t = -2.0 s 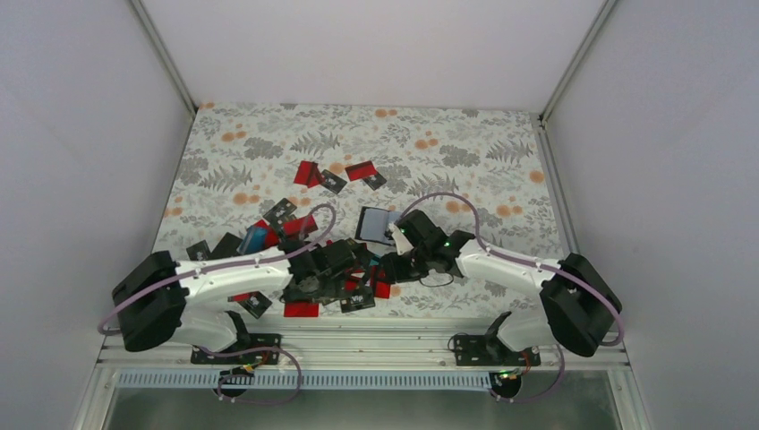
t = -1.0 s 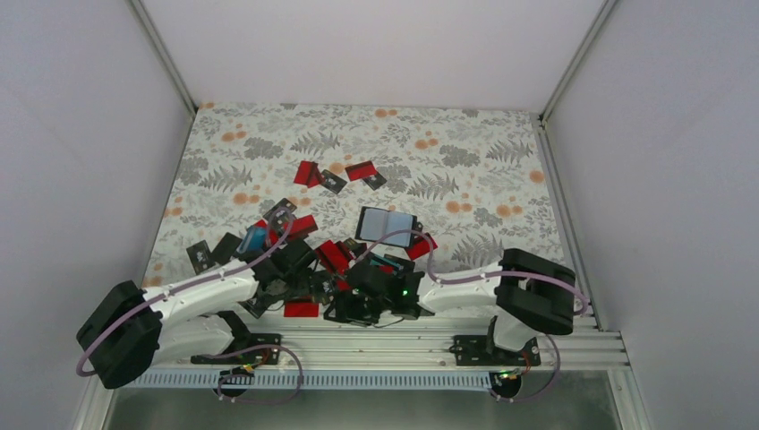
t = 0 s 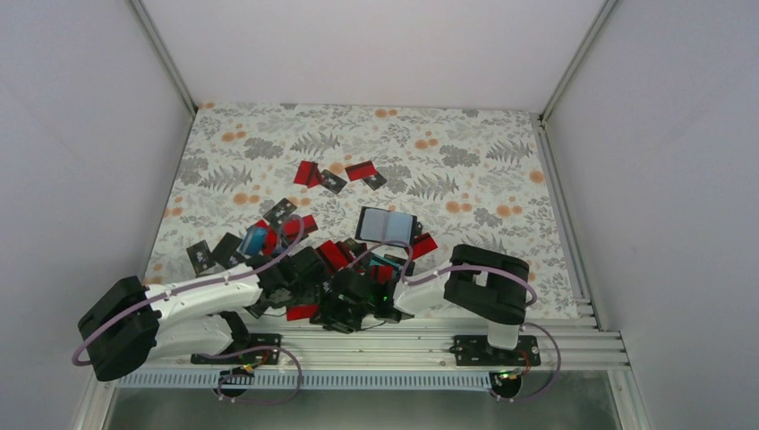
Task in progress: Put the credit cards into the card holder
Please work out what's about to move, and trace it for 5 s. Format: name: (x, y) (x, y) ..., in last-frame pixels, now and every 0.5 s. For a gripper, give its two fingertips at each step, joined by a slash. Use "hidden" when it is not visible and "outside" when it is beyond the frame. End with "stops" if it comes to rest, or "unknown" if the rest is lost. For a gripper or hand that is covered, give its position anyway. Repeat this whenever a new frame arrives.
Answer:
robot's left gripper: (290, 296)/(317, 294) (289, 298)/(315, 295) (290, 297)/(315, 294) (302, 299)/(325, 297) (304, 299)/(327, 299) (294, 303)/(318, 303) (290, 302)/(314, 301) (299, 295)/(322, 293) (313, 293)/(333, 291) (298, 295)/(329, 298) (291, 300)/(325, 310)
robot's right gripper: (310, 319)/(323, 325) (307, 317)/(317, 322) (307, 315)/(313, 318) (318, 317)/(327, 321) (319, 318)/(328, 323) (311, 319)/(319, 322) (309, 316)/(310, 316) (316, 303)/(317, 304) (322, 292)/(327, 294) (337, 266)/(348, 268) (378, 269)/(391, 270)

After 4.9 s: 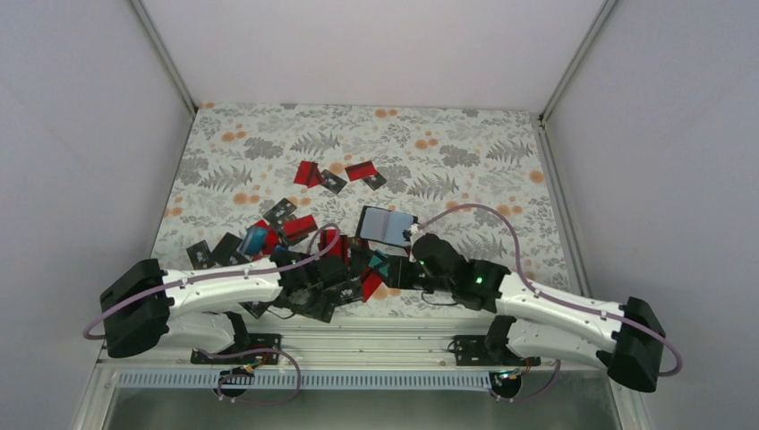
red VIP card: hidden (301, 306) hidden hidden hidden hidden hidden hidden hidden hidden (368, 240)
robot's left gripper: (292, 300)/(327, 311) (293, 301)/(322, 307) (299, 308)/(321, 312) (327, 314)/(348, 320) (345, 305)/(375, 323) (340, 300)/(360, 327) (338, 302)/(349, 321) (342, 308)/(345, 316) (348, 299)/(348, 299) (345, 283)/(345, 284) (355, 257)/(355, 257)
robot's right gripper: (375, 268)/(389, 270) (387, 272)/(401, 273) (393, 270)/(407, 271) (396, 269)/(411, 270) (397, 270)/(413, 271) (402, 273)/(419, 274) (409, 278)/(428, 280) (402, 272)/(419, 274) (399, 264)/(416, 267) (398, 249)/(414, 252) (399, 213)/(415, 213)

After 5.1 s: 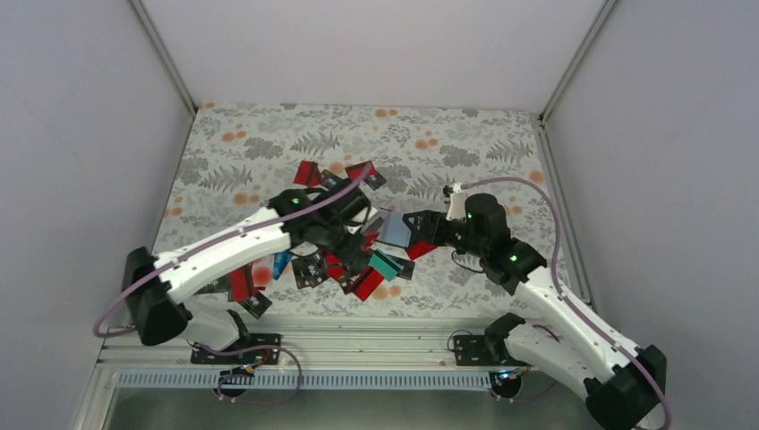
red VIP card: (368, 240) (376, 242) (386, 248) (373, 252) (336, 274) stops
black credit card: hidden hidden (390, 226) (393, 220) (407, 211) (402, 220) (392, 230) (385, 230) (384, 219) (383, 217) (398, 221)
robot's left gripper: (354, 247)/(354, 247) (359, 248)/(359, 248) (367, 253)/(367, 253) (359, 253)/(359, 254) (336, 263)/(337, 264) (327, 254)/(341, 257) (360, 224)/(371, 228) (377, 228)/(378, 229) (379, 219)/(379, 219) (379, 216)/(379, 216) (364, 211)/(373, 213)
robot's right gripper: (404, 217)/(420, 218) (392, 242)/(401, 237) (390, 223)/(391, 220) (399, 209)/(399, 208) (414, 201)/(415, 201) (407, 210)/(408, 210) (395, 219)/(395, 220) (386, 218)/(386, 218) (388, 219)/(392, 217) (390, 220)/(391, 220) (402, 223)/(403, 223)

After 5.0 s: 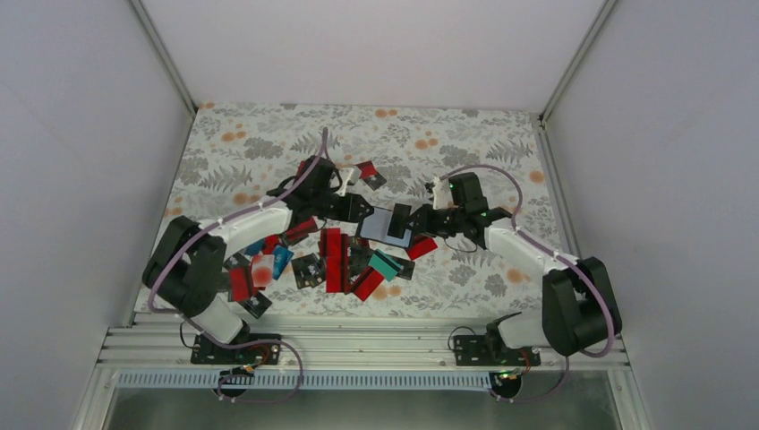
black credit card: (400, 221) (398, 221) (396, 221) (393, 222) (390, 224) (388, 225) (382, 223) (378, 223) (379, 225) (384, 227) (387, 229)
robot's left gripper: (362, 209)/(373, 210) (356, 211)/(367, 212) (356, 214)/(366, 215) (358, 216)/(367, 217) (359, 220)/(368, 221) (360, 220)/(368, 221) (361, 220)/(368, 221) (361, 220)/(368, 221) (361, 220)/(368, 221) (361, 221)/(369, 222) (345, 212)/(355, 213)
robot's right gripper: (403, 223)/(404, 223) (402, 224)/(403, 225) (399, 222)/(400, 223) (396, 224)/(396, 225) (392, 228)/(393, 228) (389, 227)/(390, 227) (383, 226)/(384, 227) (377, 224)/(378, 225) (374, 223)/(382, 229) (373, 218)/(394, 231) (381, 217)/(406, 227)

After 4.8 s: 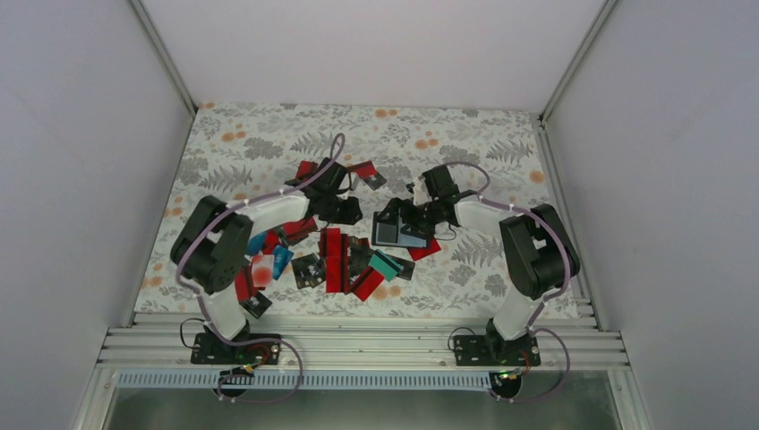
robot's left gripper: (353, 215)/(361, 216) (320, 236)/(335, 238) (320, 260)/(346, 263) (323, 268)/(350, 273) (329, 269)/(352, 274) (332, 270)/(352, 273) (330, 271)/(350, 275) (325, 271)/(352, 276) (329, 273)/(350, 278) stops
robot's right gripper: (377, 220)/(401, 231) (387, 216)/(415, 222) (382, 239)/(411, 242) (383, 244)/(413, 246) (385, 245)/(415, 246) (386, 247)/(416, 247) (382, 246)/(410, 246) stops

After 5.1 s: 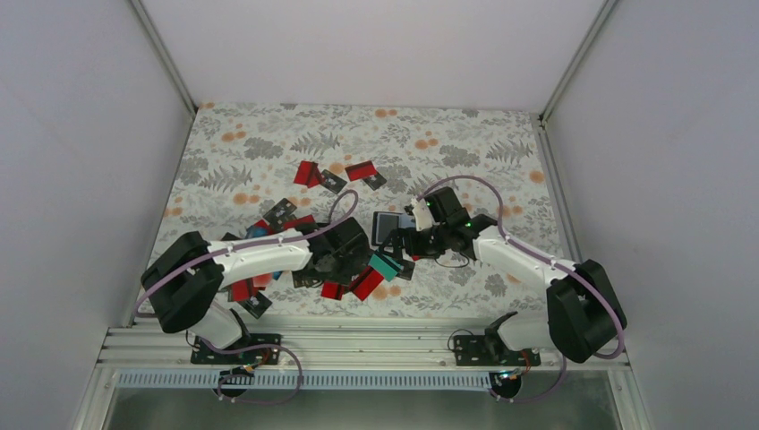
red VIP card: (334, 284) (334, 284) (334, 284) (336, 284) (339, 280) (343, 277) (350, 278) (354, 278) (352, 277) (340, 269) (349, 261)
robot's left gripper: (329, 273)/(347, 276) (327, 273)/(351, 279) (327, 274)/(345, 278) (329, 274)/(348, 278) (334, 269)/(352, 273) (345, 261)/(361, 267) (357, 260)/(371, 268) (361, 260)/(374, 268) (363, 260)/(376, 267) (351, 235)/(371, 248) (352, 242)/(360, 258)
robot's right gripper: (380, 250)/(406, 251) (380, 251)/(406, 252) (380, 252)/(406, 253) (379, 253)/(404, 254) (375, 256)/(397, 258) (370, 258)/(387, 262) (367, 257)/(380, 262) (366, 259)/(369, 261) (368, 262)/(369, 262) (371, 258)/(371, 258) (374, 253)/(373, 252)

